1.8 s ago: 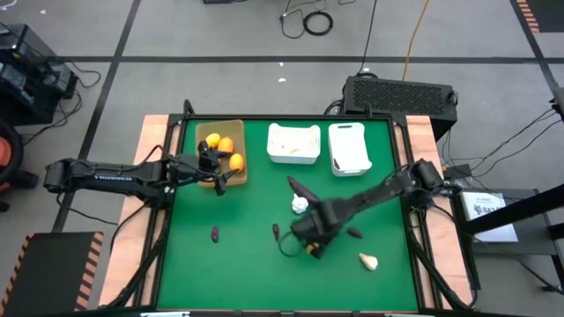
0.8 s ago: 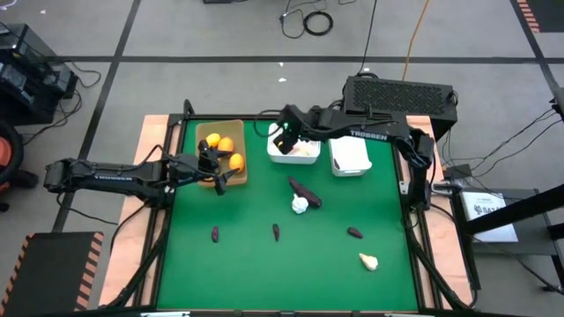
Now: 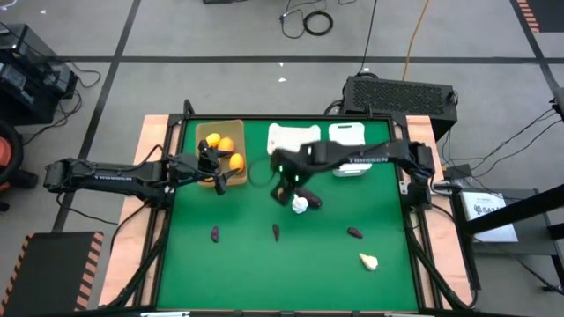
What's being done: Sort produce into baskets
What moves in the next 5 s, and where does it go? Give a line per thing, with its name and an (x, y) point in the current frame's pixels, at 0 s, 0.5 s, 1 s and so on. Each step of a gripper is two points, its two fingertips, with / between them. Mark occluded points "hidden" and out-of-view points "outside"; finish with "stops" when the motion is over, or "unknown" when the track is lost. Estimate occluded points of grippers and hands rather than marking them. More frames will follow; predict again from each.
white garlic bulb: (300, 203) hidden (300, 203) hidden hidden hidden hidden hidden hidden (305, 142) (305, 142)
robot's right gripper: (280, 191)/(288, 181) (280, 210)/(289, 199) (284, 206)/(296, 196) (293, 209)/(305, 198) (296, 211)/(307, 202) (291, 196)/(301, 187) (282, 157)/(293, 149) (282, 147)/(295, 138) (274, 173)/(286, 163) (276, 226)/(289, 215) (286, 255)/(300, 243)

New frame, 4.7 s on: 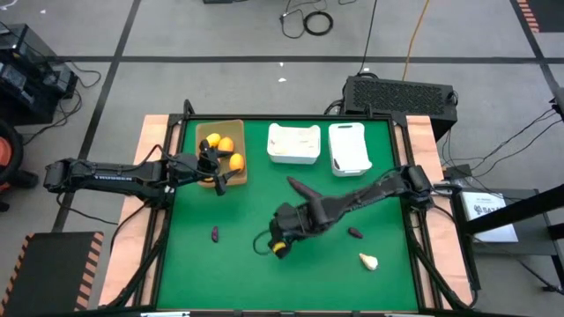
pointed cream garlic bulb: (369, 262) (369, 262) (369, 262) (369, 262) (369, 262) (369, 262) (368, 261) (334, 252) hidden hidden (294, 143)
robot's right gripper: (280, 241)/(293, 229) (292, 261)/(306, 249) (337, 274)/(354, 263) (351, 268)/(366, 255) (359, 265)/(369, 250) (362, 265)/(370, 250) (363, 258)/(364, 256) (329, 249)/(329, 249) (278, 164)/(278, 164) (283, 131)/(286, 129) (285, 142)/(292, 134)

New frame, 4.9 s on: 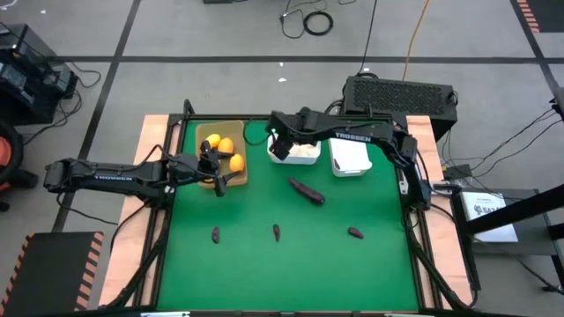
large purple eggplant: (306, 191) (306, 191) (306, 191) (306, 191) (306, 191) (307, 191) (312, 185) (325, 170) (336, 156) (347, 144) (354, 136)
robot's left gripper: (235, 155)/(241, 171) (235, 157)/(240, 173) (235, 159)/(240, 175) (248, 170)/(250, 186) (290, 184)/(288, 202) (313, 185)/(309, 201) (307, 187)/(305, 199) (314, 178)/(313, 187) (340, 144)/(342, 153) (356, 143)/(357, 152) (353, 132)/(355, 140)
robot's right gripper: (284, 136)/(291, 129) (289, 185)/(296, 173) (300, 198)/(308, 186) (307, 209)/(315, 195) (307, 220)/(317, 206) (318, 226)/(327, 212) (318, 229)/(326, 214) (319, 231)/(327, 216) (324, 239)/(332, 225) (326, 244)/(336, 231) (324, 246)/(335, 236)

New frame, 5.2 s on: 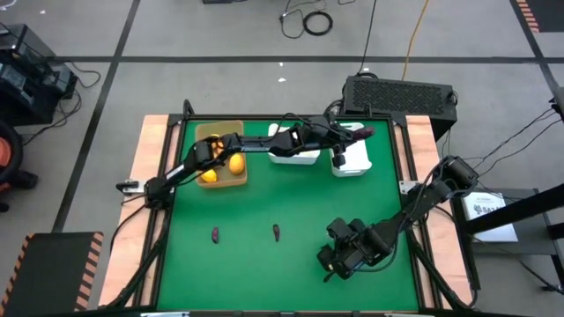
large purple eggplant: (354, 136) (349, 148) (351, 151) stops
small purple eggplant: (215, 234) (215, 234) (215, 234) (215, 234) (215, 234) hidden hidden hidden hidden (287, 197) (327, 157)
robot's left gripper: (354, 132)/(356, 140) (352, 126)/(357, 141) (333, 138)/(335, 154) (285, 170)/(285, 186) (253, 219)/(251, 237) (250, 227)/(251, 244) (213, 225)/(222, 238) (211, 229)/(220, 241) (216, 234)/(220, 240) (263, 212)/(265, 216) (325, 160)/(326, 163)
robot's right gripper: (322, 247)/(334, 237) (319, 250)/(331, 239) (318, 250)/(329, 239) (311, 248)/(319, 233) (312, 263)/(319, 247) (309, 271)/(315, 255) (310, 275)/(315, 258) (311, 277)/(316, 260) (311, 277)/(316, 260) (311, 276)/(316, 259) (316, 282)/(322, 265)

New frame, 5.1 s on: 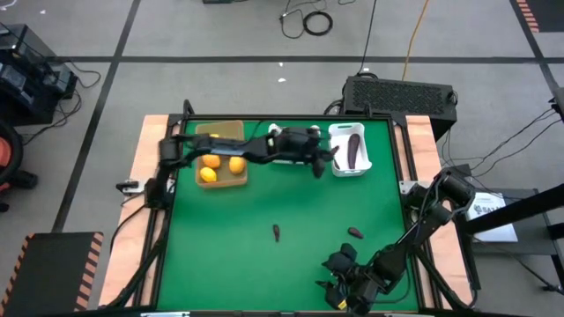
small purple eggplant: (334, 151) (346, 151) (343, 156) (339, 161) stops
small slim dark eggplant: (276, 232) (276, 232) (276, 232) (276, 232) (276, 232) hidden hidden hidden hidden hidden (332, 157)
robot's left gripper: (330, 156)/(331, 159) (349, 150)/(351, 153) (348, 150)/(351, 156) (331, 151)/(334, 161) (277, 185)/(275, 197) (268, 216)/(265, 228) (280, 224)/(274, 235) (281, 227)/(273, 236) (282, 224)/(275, 233) (289, 218)/(286, 222) (331, 158)/(332, 162)
robot's right gripper: (316, 282)/(322, 266) (317, 276)/(325, 262) (319, 266)/(329, 254) (319, 268)/(329, 256) (323, 253)/(335, 242) (341, 225)/(355, 214) (340, 227)/(353, 215) stops

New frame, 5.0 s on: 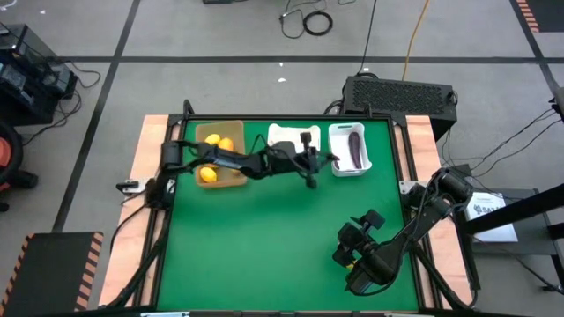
small slim dark eggplant: (332, 157) (338, 145) (340, 138) stops
small dark eggplant: hidden hidden hidden hidden hidden (355, 232) (355, 232) (355, 232) (357, 231) (353, 206) (349, 182)
robot's left gripper: (332, 156)/(333, 161) (352, 144)/(353, 149) (348, 139)/(352, 154) (346, 175)/(345, 190) (358, 222)/(353, 238) (361, 229)/(358, 245) (357, 223)/(354, 238) (356, 225)/(354, 236) (357, 227)/(356, 233) (362, 193)/(362, 199) (347, 146)/(350, 153)
robot's right gripper: (340, 230)/(351, 217) (345, 234)/(356, 221) (348, 237)/(359, 224) (373, 257)/(383, 242) (381, 290)/(391, 277) (382, 291)/(393, 278) (380, 290)/(390, 276) (378, 289)/(388, 275) (378, 289)/(388, 275) (378, 288)/(388, 274) (365, 283)/(372, 266)

